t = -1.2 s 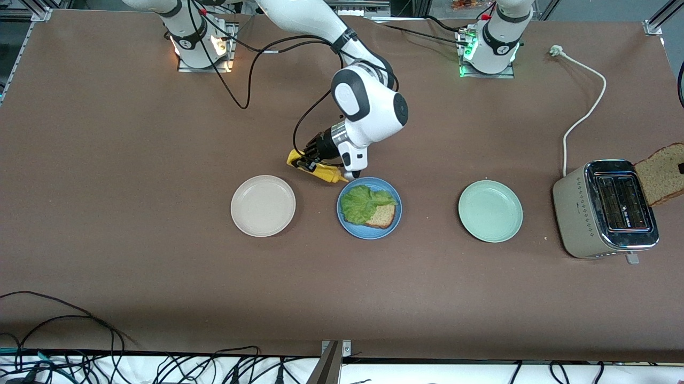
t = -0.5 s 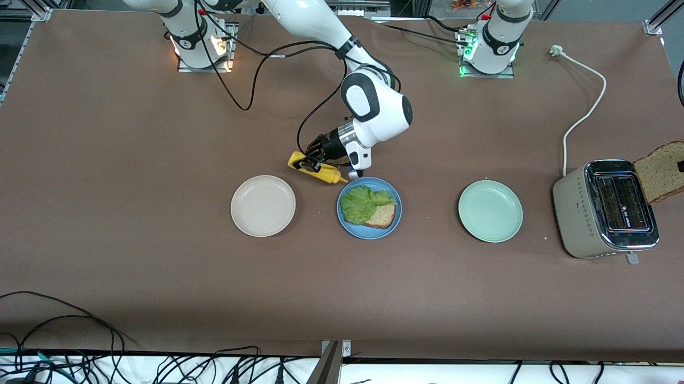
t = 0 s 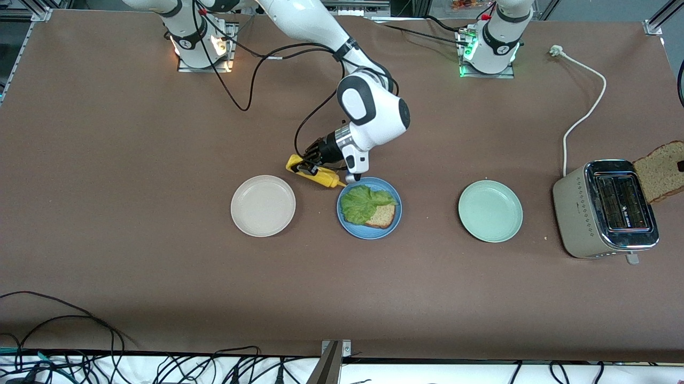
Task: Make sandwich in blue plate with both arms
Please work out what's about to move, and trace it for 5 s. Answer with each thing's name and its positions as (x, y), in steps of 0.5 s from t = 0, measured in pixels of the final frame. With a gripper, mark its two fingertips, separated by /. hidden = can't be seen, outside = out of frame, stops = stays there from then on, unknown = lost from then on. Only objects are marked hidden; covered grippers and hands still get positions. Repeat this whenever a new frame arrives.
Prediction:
yellow mustard bottle: (315, 172) (295, 191) (271, 197) (224, 198) (193, 197) (197, 200) stops
brown bread slice: (663, 172) (663, 172) (652, 169) (615, 168) (537, 164) (444, 158) (392, 162) (370, 174) (367, 192) (370, 202) (372, 204)
robot's left gripper: (680, 167)/outside (680, 166)/outside (667, 165)/(672, 165) (633, 165)/(637, 166) (549, 161)/(553, 163) (446, 156)/(449, 158) (399, 161)/(402, 162) (378, 175)/(380, 176) (375, 196)/(376, 197) (381, 206)/(383, 208) (393, 214)/(407, 225)
robot's right gripper: (292, 168)/(294, 164) (277, 188)/(280, 183) (258, 192)/(262, 186) (219, 198)/(221, 192) (201, 196)/(202, 189) (212, 202)/(212, 196) (215, 205)/(215, 199) (213, 208)/(213, 202) (214, 211)/(213, 202) (190, 222)/(190, 195) (145, 215)/(148, 187)

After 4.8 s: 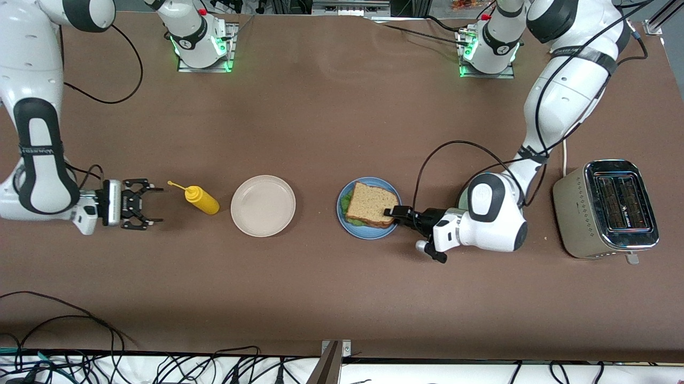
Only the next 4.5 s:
robot's left gripper: (385, 211)/(394, 218) (418, 212)/(436, 229) (464, 206)/(491, 223) (506, 178)/(542, 194) (532, 157)/(574, 170) (549, 133)/(592, 143) (560, 124)/(603, 133) (561, 121)/(607, 130) stops
robot's right gripper: (163, 218)/(164, 191) (110, 201)/(121, 173) (99, 176)/(124, 157) (88, 156)/(122, 147) (65, 147)/(103, 138) (58, 145)/(97, 137) (35, 137)/(77, 134) (25, 136)/(66, 133) (22, 136)/(65, 133) (17, 131)/(60, 129)

